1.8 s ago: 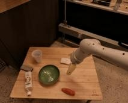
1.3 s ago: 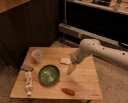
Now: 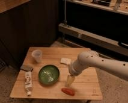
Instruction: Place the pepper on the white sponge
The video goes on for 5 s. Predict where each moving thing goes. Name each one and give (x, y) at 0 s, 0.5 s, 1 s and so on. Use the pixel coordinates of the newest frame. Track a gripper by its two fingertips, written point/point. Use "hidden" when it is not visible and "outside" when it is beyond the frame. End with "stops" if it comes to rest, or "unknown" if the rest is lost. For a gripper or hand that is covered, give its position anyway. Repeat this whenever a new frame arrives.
robot's right gripper: (66, 83)/(66, 66) (64, 85)/(64, 68) (62, 88)/(62, 70) (61, 90)/(61, 72) (60, 92)/(59, 74) (60, 92)/(58, 74) (60, 93)/(57, 74) (59, 94)/(57, 75) (59, 95)/(56, 76) stops

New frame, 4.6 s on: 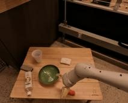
robot's right gripper: (60, 95)/(56, 76) (60, 96)/(56, 76) (60, 96)/(56, 76) (63, 95)/(63, 77) (69, 96)/(69, 77) (71, 97)/(72, 79) (70, 97)/(71, 79) stops

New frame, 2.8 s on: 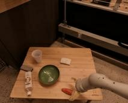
robot's right gripper: (69, 96)/(71, 78) (70, 97)/(71, 79) (70, 97)/(71, 80) (70, 97)/(71, 80) (70, 97)/(71, 80) (70, 97)/(71, 80) (70, 97)/(71, 80) (70, 97)/(71, 80) (70, 95)/(71, 81) (70, 95)/(71, 82) (69, 95)/(70, 82)

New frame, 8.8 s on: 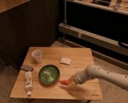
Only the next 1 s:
red pepper: (66, 82) (65, 79) (64, 76)
robot's right gripper: (68, 83)/(68, 79) (67, 79)/(68, 76) (66, 76)/(66, 73)

